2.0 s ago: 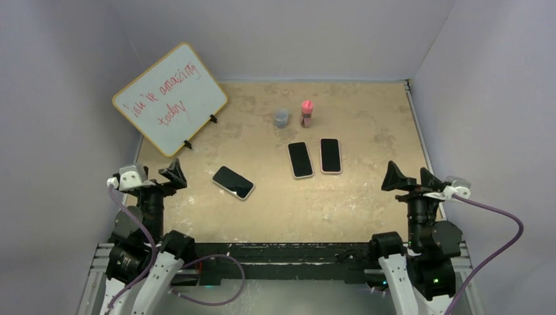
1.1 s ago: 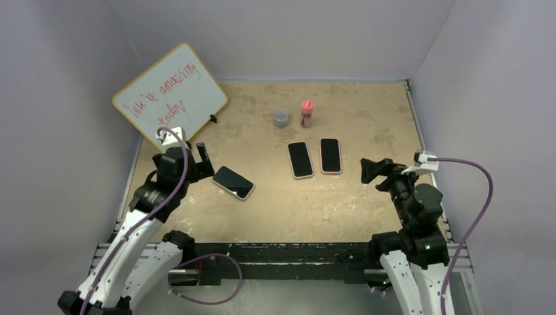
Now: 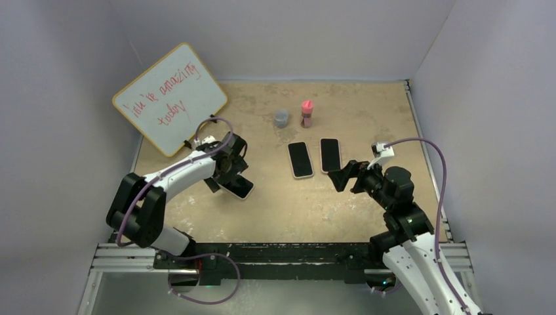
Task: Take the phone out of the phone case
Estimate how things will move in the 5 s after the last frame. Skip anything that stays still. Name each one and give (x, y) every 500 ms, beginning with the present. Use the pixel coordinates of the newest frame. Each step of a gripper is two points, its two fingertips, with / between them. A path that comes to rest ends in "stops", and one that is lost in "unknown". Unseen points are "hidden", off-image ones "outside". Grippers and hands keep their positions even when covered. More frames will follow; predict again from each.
black phone in white case: (233, 183) (233, 183) (233, 183) (233, 183) (234, 183) (239, 181) (242, 185) (244, 188) (248, 190) (253, 192) (259, 189)
robot's left gripper: (218, 186)/(239, 171) (221, 187)/(240, 171) (221, 190)/(239, 173) (222, 189)/(240, 174) (222, 187)/(240, 177) (228, 180)/(247, 174) (233, 183)/(251, 178) (237, 187)/(254, 183) (238, 186)/(254, 183) (236, 176)/(252, 176) (238, 180)/(252, 182)
robot's right gripper: (329, 172)/(350, 169) (325, 174)/(345, 170) (323, 177)/(343, 171) (322, 178)/(341, 172) (311, 188)/(327, 181) (288, 197)/(302, 191) (258, 205)/(272, 199) (247, 195)/(258, 191) (250, 196)/(252, 195) (259, 200)/(260, 200) (270, 199)/(271, 199)

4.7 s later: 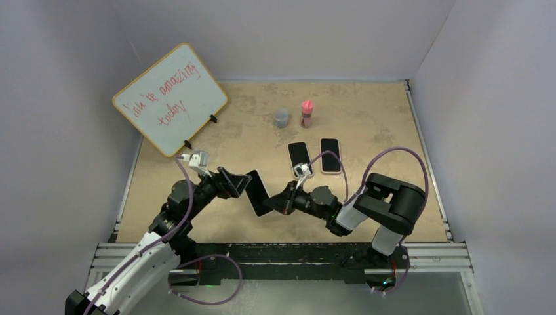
black phone in white case: (258, 192) (260, 185) (261, 181) (260, 181) (258, 182) (256, 178) (254, 174) (252, 172) (249, 171) stops
robot's left gripper: (235, 174)/(250, 176) (240, 179)/(254, 181) (250, 174)/(257, 177) (258, 176)/(260, 183) (259, 179)/(260, 181) (256, 177)/(257, 178) (252, 170)/(253, 170) (250, 167)/(250, 167) stops
robot's right gripper: (264, 200)/(265, 199) (269, 196)/(270, 195) (273, 186)/(273, 186) (273, 188)/(273, 187) (269, 190)/(269, 190) (265, 195)/(266, 185) (259, 201)/(262, 188) (257, 201)/(260, 190) (256, 199)/(259, 191) (256, 195)/(259, 190) (256, 194)/(258, 190)

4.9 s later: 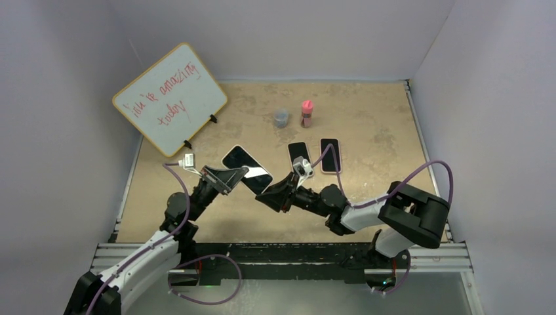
black phone in white case: (248, 170) (248, 169) (248, 169) (248, 168) (246, 166) (248, 162) (253, 161) (260, 165) (257, 164) (258, 169) (258, 173)
robot's left gripper: (247, 168)/(247, 168) (249, 168)/(250, 168) (249, 168)/(249, 167) (248, 167)/(248, 167) (247, 166)/(247, 166) (250, 163)/(250, 163) (255, 162)/(256, 162) (261, 165)/(261, 166) (259, 162)/(260, 163) (259, 167)/(260, 169) (259, 171)/(259, 174)
robot's right gripper: (256, 194)/(258, 190) (258, 194)/(259, 191) (256, 195)/(260, 187) (256, 193)/(259, 185) (256, 189)/(256, 188) (257, 187)/(258, 185) (263, 185)/(263, 184) (269, 180)/(270, 180) (274, 189)/(282, 176) (272, 208)/(277, 189) (268, 207)/(271, 188)

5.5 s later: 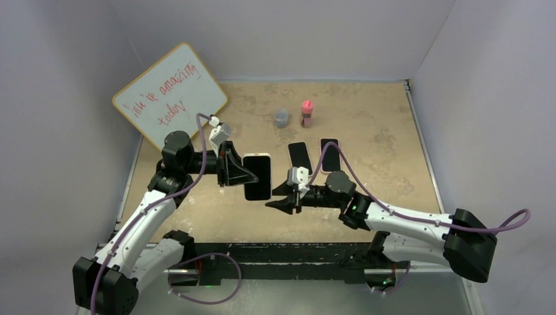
robot's left gripper: (258, 175)/(258, 177) (258, 176)/(258, 179) (262, 178)/(261, 181) (263, 176)/(263, 179) (263, 177)/(264, 179) (264, 177)/(264, 179) (263, 170)/(263, 172) (262, 168)/(263, 169) (259, 164)/(260, 163) (255, 158)/(255, 157) (254, 158)/(254, 158)
robot's right gripper: (265, 203)/(266, 194) (264, 202)/(264, 199) (262, 204)/(262, 201) (263, 208)/(263, 197) (263, 205)/(264, 201) (261, 203)/(261, 201) (259, 198)/(259, 196) (260, 193)/(260, 191) (261, 194)/(266, 179) (257, 199)/(260, 185) (252, 196)/(254, 185)

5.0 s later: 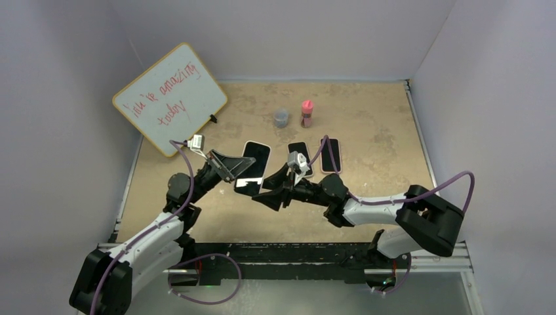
black phone in white case: (252, 169) (251, 167) (251, 164) (250, 161) (257, 162) (261, 163) (261, 165) (259, 165) (256, 162) (252, 158) (250, 154)
robot's left gripper: (254, 158)/(254, 158) (253, 157)/(253, 157) (254, 155)/(254, 154) (254, 153)/(254, 152) (261, 152)/(261, 151) (265, 155)/(265, 155) (266, 157)/(266, 157) (265, 158)/(265, 158) (262, 154)/(262, 154) (258, 152)/(259, 152) (254, 150)/(254, 149)
robot's right gripper: (252, 196)/(254, 185) (251, 194)/(252, 188) (251, 194)/(252, 187) (251, 188)/(253, 184) (250, 192)/(252, 181) (255, 195)/(255, 183) (257, 195)/(256, 187) (256, 194)/(256, 186) (255, 187)/(255, 179) (254, 183)/(255, 176) (258, 179)/(259, 173)

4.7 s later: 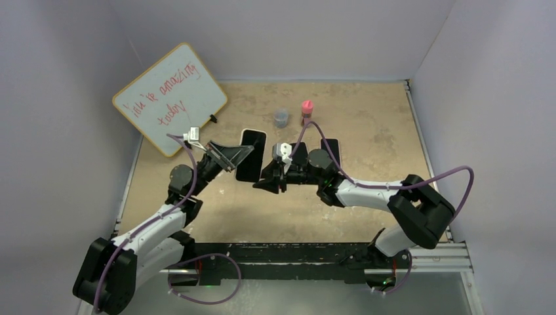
black phone in white case: (250, 156) (249, 153) (247, 152) (253, 166) (256, 172) (253, 162) (249, 158) (248, 160) (248, 161) (247, 165) (248, 169)
robot's left gripper: (254, 149)/(255, 149) (255, 152)/(255, 151) (253, 149)/(253, 149) (252, 146)/(251, 146) (263, 170)/(263, 170) (256, 156)/(257, 155) (251, 156)/(253, 155) (252, 158)/(254, 157) (251, 159)/(253, 158) (251, 167)/(253, 165) (250, 171)/(252, 169)
robot's right gripper: (254, 181)/(255, 174) (260, 178)/(260, 173) (258, 174)/(258, 171) (256, 162)/(256, 161) (265, 145)/(268, 142) (270, 158)/(279, 150) (253, 177)/(269, 166) (248, 182)/(264, 171) (247, 181)/(263, 172) (246, 186)/(261, 176) (243, 186)/(259, 176)

